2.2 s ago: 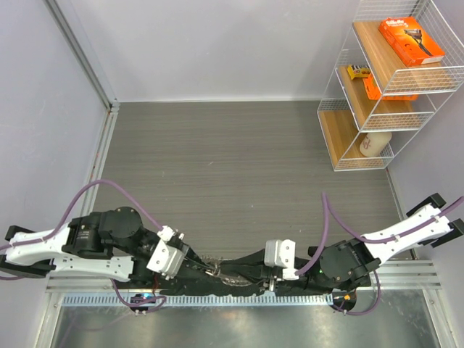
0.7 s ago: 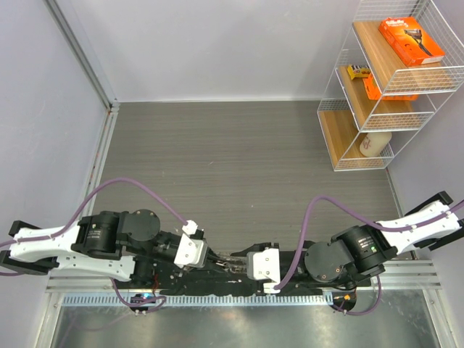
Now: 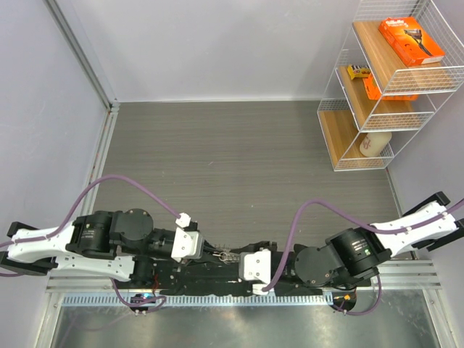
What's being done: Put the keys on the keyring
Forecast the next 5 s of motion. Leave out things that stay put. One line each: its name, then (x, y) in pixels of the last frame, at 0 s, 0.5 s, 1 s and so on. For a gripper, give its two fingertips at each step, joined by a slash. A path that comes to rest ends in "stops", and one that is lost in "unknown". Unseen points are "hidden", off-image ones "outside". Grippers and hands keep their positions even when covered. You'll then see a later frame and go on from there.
large metal keyring with coloured tags: (228, 256) (226, 256) (228, 244) (237, 225) (244, 200) (235, 216) (231, 232) (232, 249) (234, 254) (238, 254) (240, 253)
robot's left gripper: (222, 257)/(222, 258) (219, 256)/(219, 257) (220, 255)/(220, 257) (233, 228)/(235, 236) (225, 206)/(230, 212) (212, 213)/(216, 220) (217, 233)/(219, 244) (217, 236)/(218, 250) (235, 243)/(235, 258) (240, 249)/(240, 250) (243, 252)/(243, 254)
robot's right gripper: (230, 269)/(230, 251) (223, 265)/(223, 252) (227, 258)/(227, 255) (241, 233)/(242, 231) (251, 205)/(252, 203) (239, 216)/(240, 214) (232, 230)/(233, 228) (233, 245)/(233, 243) (236, 249)/(236, 246) (243, 251)/(243, 249) (246, 255)/(246, 253)

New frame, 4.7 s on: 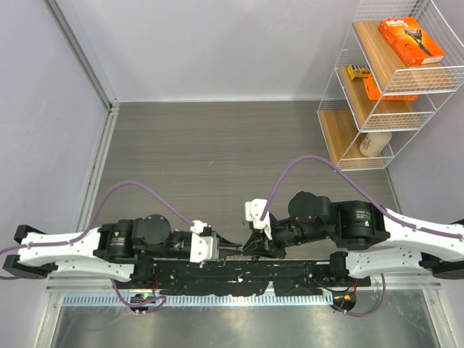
large metal keyring with coloured tags: (239, 254) (241, 253) (245, 253) (242, 253) (238, 256) (235, 261) (236, 258) (225, 239) (210, 217) (201, 213) (200, 214)
robot's left gripper: (241, 250)/(241, 251) (242, 252)/(242, 253) (238, 252)/(238, 252) (235, 250)/(235, 250) (231, 252)/(231, 252) (229, 258)/(229, 258) (230, 256)/(230, 256) (222, 233)/(222, 233) (201, 210)/(201, 210) (190, 209)/(190, 209) (189, 211)/(189, 211)
robot's right gripper: (243, 251)/(243, 249) (245, 255)/(245, 252) (254, 257)/(253, 239) (247, 262)/(246, 241) (243, 255)/(243, 252) (244, 260)/(243, 257) (245, 261)/(243, 251) (254, 244)/(257, 222) (261, 244)/(271, 230) (256, 248)/(267, 240) (257, 253)/(265, 248)

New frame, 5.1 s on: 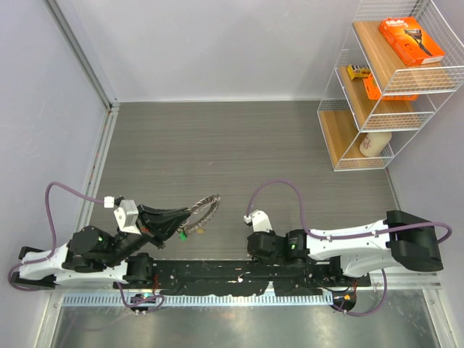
large metal keyring with coloured tags: (200, 214) (200, 215) (202, 216) (204, 217) (204, 217) (204, 217) (204, 217) (207, 219) (211, 221) (211, 216) (214, 215)
key with black tag: (254, 254) (254, 254) (255, 252) hidden (254, 252) (252, 251) (252, 243) (263, 247) (258, 241) (248, 239) (222, 227)
robot's left gripper: (190, 211)/(190, 211) (190, 212)/(190, 212) (193, 213)/(193, 213) (196, 214)/(196, 214) (196, 214)/(196, 214) (196, 214)/(196, 214) (196, 214)/(196, 214) (199, 215)/(199, 215) (203, 217)/(203, 217) (204, 211)/(204, 211) (207, 211)/(207, 211)
robot's right gripper: (259, 254)/(265, 249) (260, 250)/(260, 250) (261, 242)/(264, 239) (258, 252)/(267, 244) (254, 249)/(262, 243) (256, 247)/(258, 246) (259, 247)/(260, 247) (262, 242)/(262, 242) (261, 238)/(261, 238) (247, 233)/(247, 232) (223, 222)/(223, 221)

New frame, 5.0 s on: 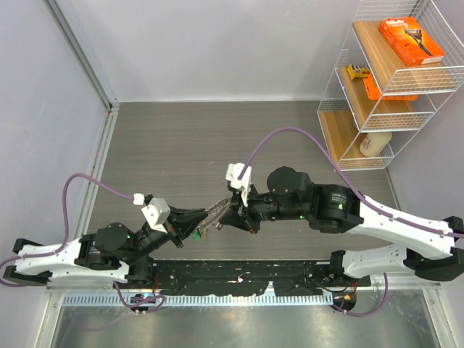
large metal keyring with coloured tags: (214, 215) (212, 216) (212, 217) (211, 217) (211, 218) (213, 222) (213, 228) (211, 230) stops
key with black tag: (219, 225) (212, 223) (210, 221) (211, 221) (212, 223) (212, 226) (211, 234) (212, 237) (214, 240) stops
robot's left gripper: (207, 211)/(207, 211) (207, 212)/(207, 212) (207, 213)/(207, 213) (205, 213)/(205, 213) (205, 215)/(205, 215) (209, 216)/(209, 216) (210, 218)/(210, 218) (208, 220)/(208, 220) (206, 222)/(206, 222) stops
robot's right gripper: (221, 220)/(221, 220) (211, 219)/(211, 218) (210, 214)/(210, 214) (210, 212)/(210, 211) (216, 216)/(219, 208) (216, 225)/(217, 213) (213, 237)/(213, 225) (213, 236)/(212, 223) (210, 232)/(210, 217) (207, 230)/(207, 219) (206, 226)/(206, 223)

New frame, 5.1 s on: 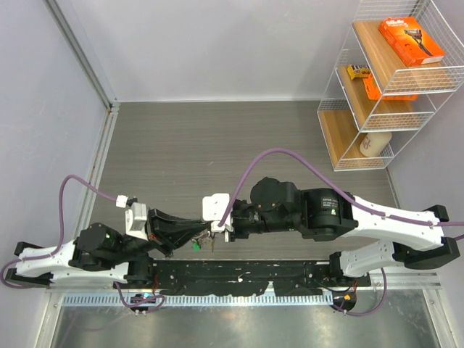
large metal keyring with coloured tags: (210, 231) (207, 236) (206, 243) (211, 243) (216, 247) (219, 250) (218, 250) (218, 249) (216, 245) stops
key with black tag: (212, 242) (211, 234) (210, 232) (210, 232) (210, 234) (210, 236) (210, 237) (211, 239) (212, 241) stops
robot's left gripper: (206, 224)/(206, 224) (203, 225)/(204, 230) (203, 229)/(204, 241) (206, 229)/(208, 241) (210, 230)/(212, 241) (213, 234)/(214, 238) (216, 238)/(216, 238) (214, 237)/(214, 237) (211, 238)/(211, 238) (208, 238)/(208, 238) (205, 238)/(205, 238)
robot's right gripper: (206, 225)/(206, 224) (204, 226)/(204, 225) (209, 228)/(209, 228) (210, 233)/(210, 233) (213, 233)/(213, 233) (212, 235)/(212, 234) (213, 236)/(213, 235) (209, 239)/(208, 234) (219, 238)/(217, 228) (219, 252)/(217, 243) (208, 251)/(205, 240)

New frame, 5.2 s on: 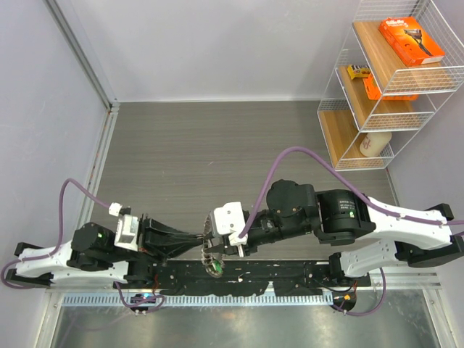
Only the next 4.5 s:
large metal keyring with coloured tags: (212, 246) (210, 251) (209, 255) (208, 260) (203, 258) (204, 254) stops
key with black tag: (208, 243) (205, 245) (202, 247) (202, 248) (201, 248) (203, 247) (204, 247) (204, 246) (201, 247) (200, 248)
robot's left gripper: (204, 239)/(204, 239) (200, 243)/(200, 243) (199, 244)/(199, 244) (196, 244)/(196, 244) (190, 241)/(189, 246) (196, 243)/(195, 250) (193, 238)/(194, 244) (199, 239)/(200, 246) (200, 240)/(201, 245) (200, 244)/(200, 244)
robot's right gripper: (206, 250)/(204, 239) (203, 249)/(202, 238) (200, 248)/(199, 237) (196, 242)/(196, 241) (194, 241)/(194, 240) (200, 240)/(200, 239) (202, 240)/(202, 239) (202, 239)/(202, 238) (200, 241)/(200, 240) (200, 242)/(200, 241)

